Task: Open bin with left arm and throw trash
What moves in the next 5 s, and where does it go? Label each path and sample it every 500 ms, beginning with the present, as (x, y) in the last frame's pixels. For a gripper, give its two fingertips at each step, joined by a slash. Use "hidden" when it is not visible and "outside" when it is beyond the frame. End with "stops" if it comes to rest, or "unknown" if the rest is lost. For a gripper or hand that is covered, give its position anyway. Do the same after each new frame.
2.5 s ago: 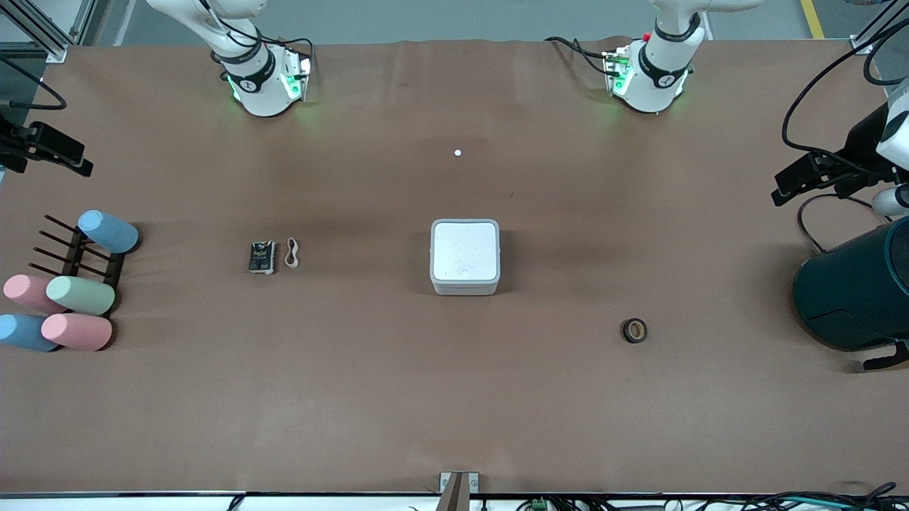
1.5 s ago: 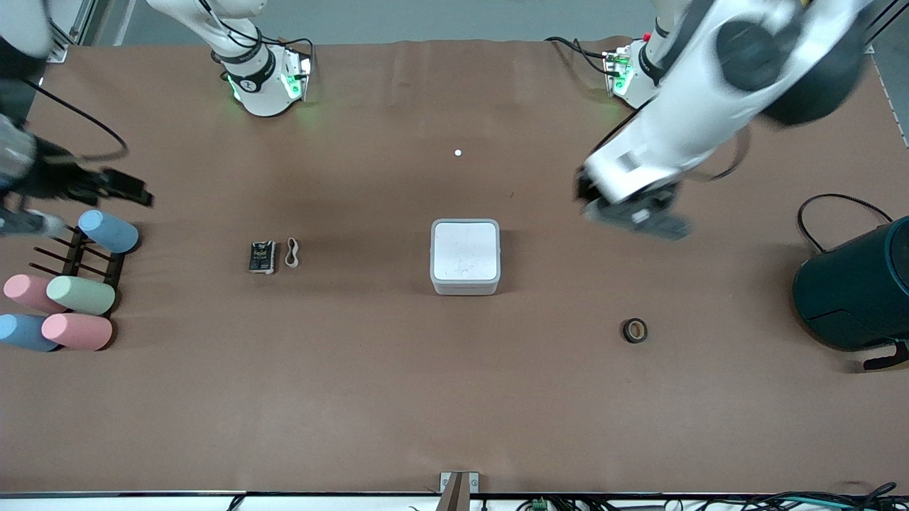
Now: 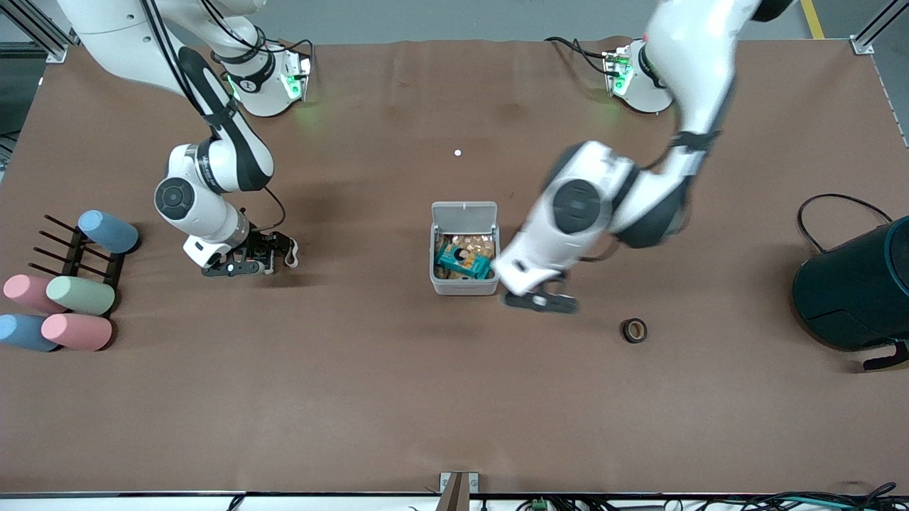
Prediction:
small black packet: (261, 257) (261, 257) (263, 259) (281, 263) (385, 256) (454, 251) stops
robot's left gripper: (522, 280)/(522, 280) (619, 323)/(636, 329) (612, 325)/(649, 338) (617, 323)/(651, 334) (620, 327)/(640, 333) (603, 323)/(623, 329) (558, 300)/(578, 303) (511, 272)/(531, 274) (480, 252)/(500, 253) (486, 260)/(506, 260) (478, 258)/(498, 258)
robot's right gripper: (249, 254)/(283, 251) (243, 255)/(276, 253) (252, 252)/(265, 252) (284, 252)/(299, 256) (394, 251)/(408, 258) (444, 252)/(458, 257) (445, 248)/(464, 254) (431, 247)/(463, 257) (337, 255)/(370, 269) (286, 255)/(317, 262) (275, 247)/(307, 249)

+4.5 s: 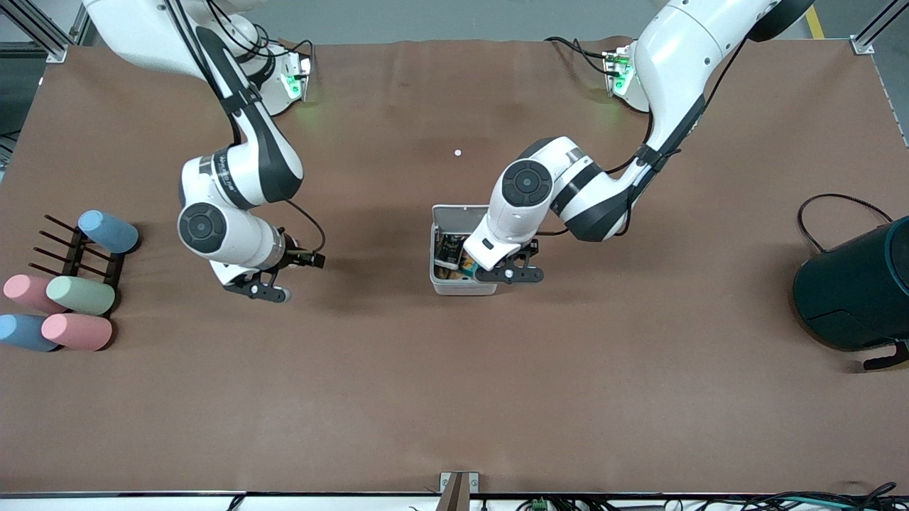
twisted beige rubber band: hidden (293, 253) (293, 253) (305, 260) (341, 263) (422, 256) (441, 251) stops
robot's left gripper: (486, 260)/(506, 260) (478, 257)/(498, 258) (468, 256)/(507, 258) (548, 273)/(595, 264) (648, 245)/(701, 236) (761, 190)/(821, 184) (781, 196)/(843, 193) (788, 200)/(851, 197) (786, 200)/(849, 197) (787, 200)/(850, 197) (805, 202)/(867, 197)
robot's right gripper: (286, 255)/(317, 261) (275, 247)/(307, 249) (285, 248)/(309, 249) (294, 255)/(297, 255) (345, 252)/(348, 253) (434, 248)/(437, 249) (449, 243)/(451, 244) (451, 239)/(456, 242) (440, 237)/(464, 250) (395, 223)/(422, 238) (213, 191)/(249, 200)

